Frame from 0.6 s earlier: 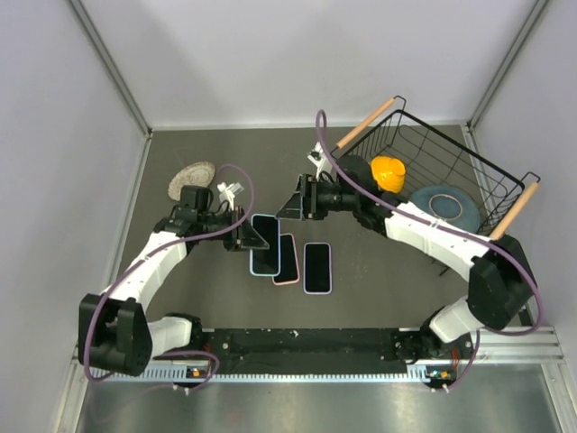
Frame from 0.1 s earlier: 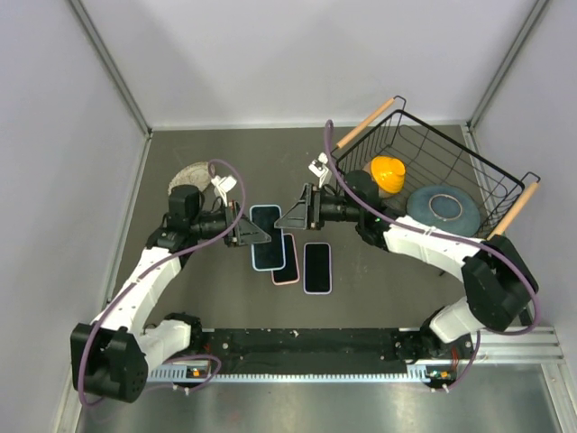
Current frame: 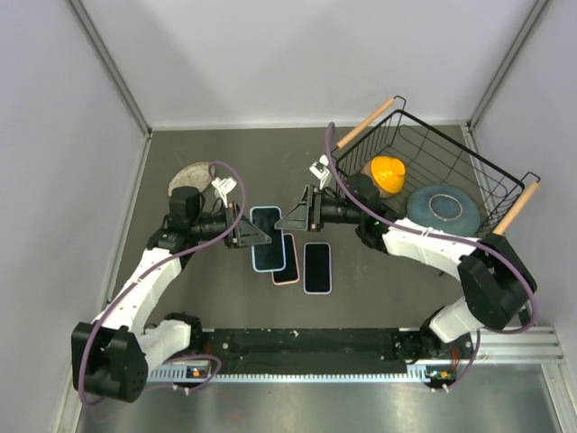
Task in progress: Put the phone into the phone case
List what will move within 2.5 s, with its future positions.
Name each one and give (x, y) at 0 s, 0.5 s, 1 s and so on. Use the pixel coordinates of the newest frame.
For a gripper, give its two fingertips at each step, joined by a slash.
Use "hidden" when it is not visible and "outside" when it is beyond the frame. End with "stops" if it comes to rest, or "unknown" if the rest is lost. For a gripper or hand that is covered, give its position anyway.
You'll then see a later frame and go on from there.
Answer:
phone in light blue case: (268, 239) (260, 244) (253, 248) (248, 253) (246, 258) (244, 261)
robot's left gripper: (270, 240)/(271, 239) (271, 240)/(271, 240) (257, 243)/(259, 241) (249, 257)/(251, 256) (236, 262)/(249, 254) (223, 250)/(246, 237)
robot's right gripper: (276, 226)/(280, 226) (277, 228)/(277, 228) (287, 229)/(304, 225) (304, 235)/(324, 228) (310, 239)/(331, 231) (322, 238)/(345, 231)

